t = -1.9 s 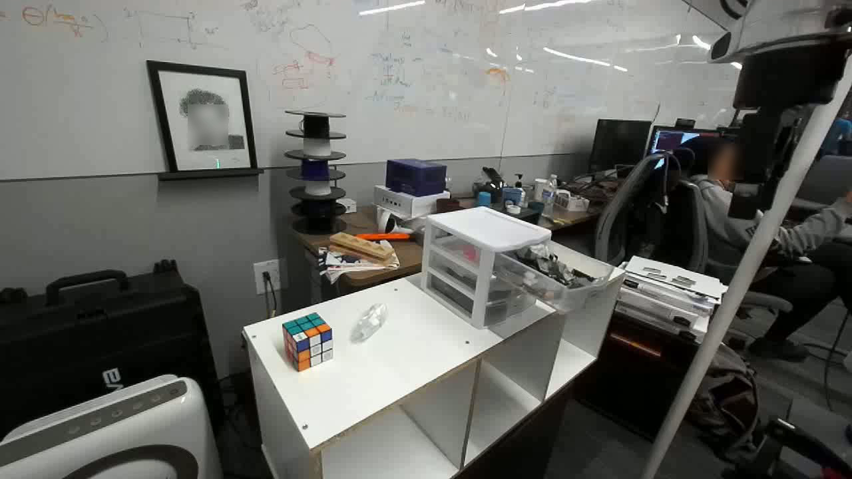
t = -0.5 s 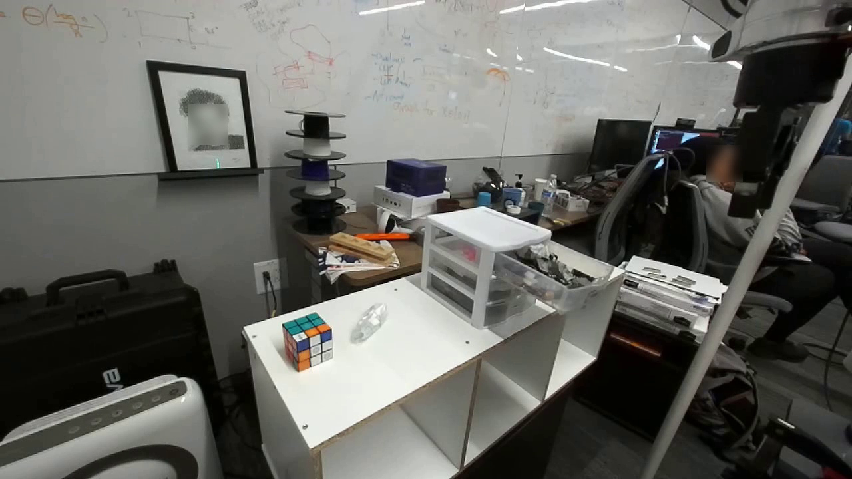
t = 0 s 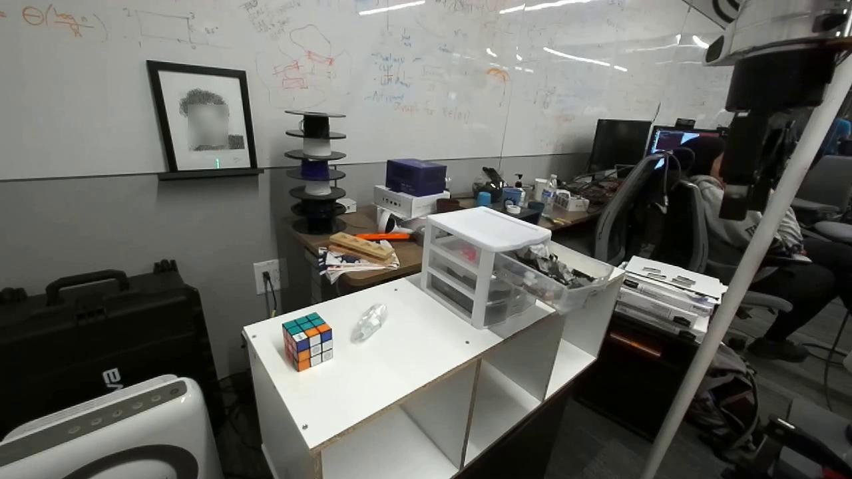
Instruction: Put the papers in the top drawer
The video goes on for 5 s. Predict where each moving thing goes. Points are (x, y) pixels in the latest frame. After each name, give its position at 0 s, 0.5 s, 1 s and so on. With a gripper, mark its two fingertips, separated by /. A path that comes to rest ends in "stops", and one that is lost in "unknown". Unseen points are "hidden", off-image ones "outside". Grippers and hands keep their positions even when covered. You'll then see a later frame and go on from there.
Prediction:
crumpled clear wrapper: (369, 322) (369, 322) (369, 322) (369, 322) (369, 322) (369, 322) (369, 322) (372, 322) (375, 323) (379, 324) (382, 305)
gripper: (751, 209)/(731, 219) (666, 205)/(630, 214) (555, 224)/(505, 231) (476, 261)/(423, 261) (444, 286)/(392, 285) (423, 299)/(373, 298) (418, 311)/(368, 312) (408, 317)/(360, 317) (396, 323)/(370, 323) (384, 326)/(382, 326) (388, 314)/(387, 314)

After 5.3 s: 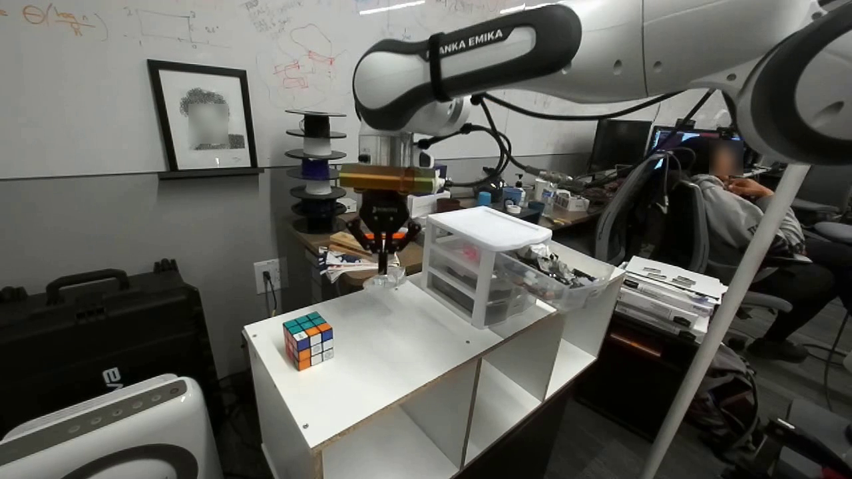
crumpled clear wrapper: (385, 279) (391, 212) (445, 186) (522, 218) (608, 258) (622, 263) (595, 242) (587, 254) (581, 263) stops
gripper: (385, 275)/(385, 275) (391, 201)/(390, 201) (447, 175)/(446, 175) (523, 208)/(522, 208) (610, 248)/(609, 248) (615, 253)/(614, 253) (595, 231)/(594, 231) (587, 244)/(586, 244) (587, 241)/(567, 233) (614, 200)/(567, 182) (676, 192)/(628, 180)

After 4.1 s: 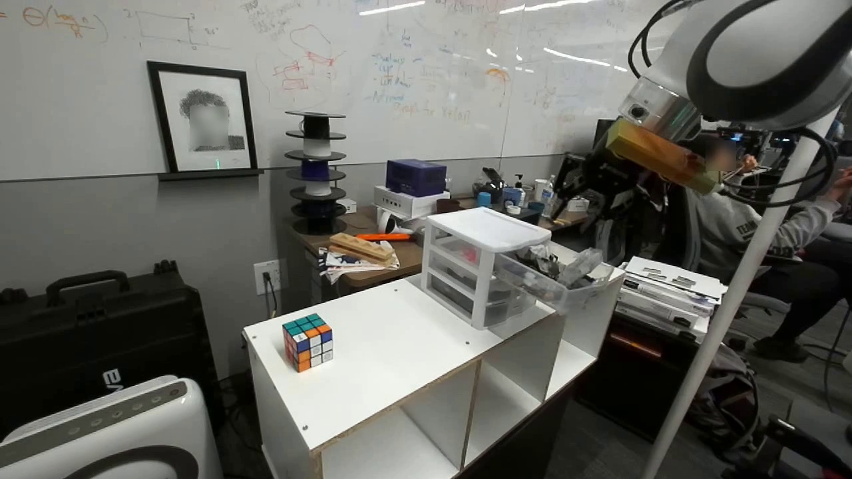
gripper: (581, 231)/(555, 219) (636, 193)/(586, 177) (679, 195)/(632, 183) (678, 193)/(631, 182) (668, 188)/(629, 181) (619, 215)/(588, 214) (583, 236)/(556, 240) (565, 246)/(540, 251) (554, 260)/(528, 265) (554, 268)/(529, 274) (548, 272)/(533, 274)

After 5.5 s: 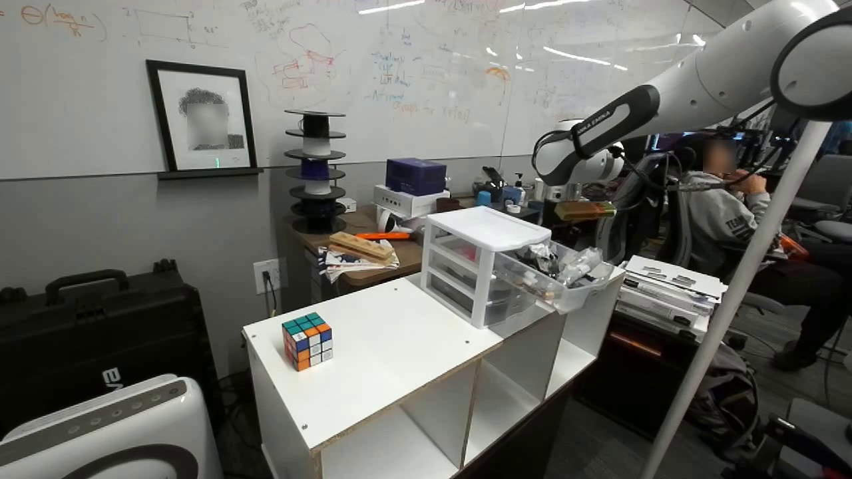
crumpled translucent wrapper: hidden (588, 239) (601, 224) (613, 225) (612, 245) (596, 266) (558, 264) (543, 281) stops
gripper: (559, 267)/(547, 268) (592, 240)/(578, 241) (602, 220)/(587, 222) (614, 225)/(600, 229) (609, 243)/(597, 247) (599, 270)/(588, 275) (563, 244)/(550, 247) (546, 214)/(521, 217) (557, 218)/(530, 222) (622, 215)/(592, 220) (706, 240)/(686, 256)

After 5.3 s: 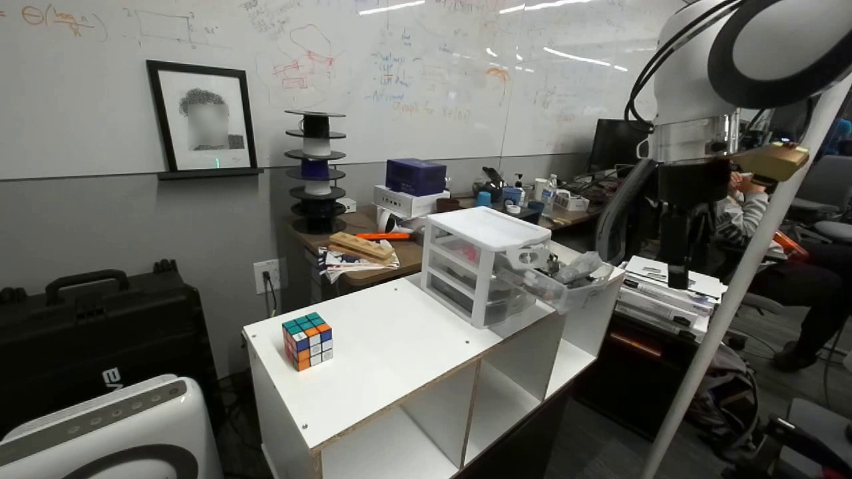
crumpled clear wrapper: (580, 266) (580, 266) (580, 266) (570, 262) (559, 256) (550, 251) (546, 250) (540, 249) (531, 251) (522, 252) (519, 253)
crumpled translucent wrapper: (543, 281) (543, 281) (543, 281) (534, 277) (523, 271) (514, 266) (510, 264) (507, 263) hidden hidden hidden
clear plastic top drawer: (554, 275) (554, 275) (550, 274) (537, 268) (524, 261) (515, 256) (511, 254) (506, 252) (499, 248) (491, 245) (489, 243)
gripper: (698, 268)/(679, 288) (653, 289)/(636, 307) (621, 299)/(615, 305) (598, 294)/(597, 295) (583, 283)/(581, 284) (575, 275)/(573, 276) (573, 268)/(571, 268) (561, 250)/(558, 250) (553, 239)/(550, 239) (572, 249)/(569, 250) (634, 242)/(631, 242)

